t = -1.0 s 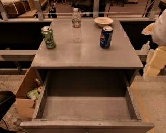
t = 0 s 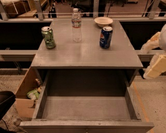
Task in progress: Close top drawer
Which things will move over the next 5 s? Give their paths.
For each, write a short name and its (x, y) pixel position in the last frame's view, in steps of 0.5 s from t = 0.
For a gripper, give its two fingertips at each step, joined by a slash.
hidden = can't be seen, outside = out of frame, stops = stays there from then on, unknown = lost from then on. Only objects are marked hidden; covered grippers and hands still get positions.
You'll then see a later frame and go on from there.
gray wooden drawer with knob: (87, 103) (87, 103) (87, 103) (87, 103) (87, 103) (87, 103) (87, 103) (87, 102) (87, 98) (87, 93) (87, 88)
white robot gripper with yellowish fingers: (142, 51)/(145, 77) (152, 66)/(152, 82) outside outside outside outside outside outside (115, 131)/(115, 132) (111, 125)/(111, 128) (108, 120)/(107, 123)

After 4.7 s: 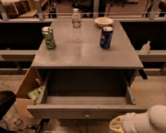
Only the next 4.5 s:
gray wooden drawer with knob: (87, 91) (87, 87) (87, 84) (87, 82) (86, 80) (86, 78) (86, 76) (86, 75) (86, 72) (86, 70)
white robot gripper with yellowish fingers: (110, 124)/(110, 127) (107, 118)/(106, 121) (102, 113)/(102, 115) (98, 108)/(97, 111) (95, 105)/(95, 108) (93, 104)/(92, 106) (92, 101)/(92, 104) (93, 98)/(92, 101) (94, 95)/(93, 97) (94, 92)/(94, 95)

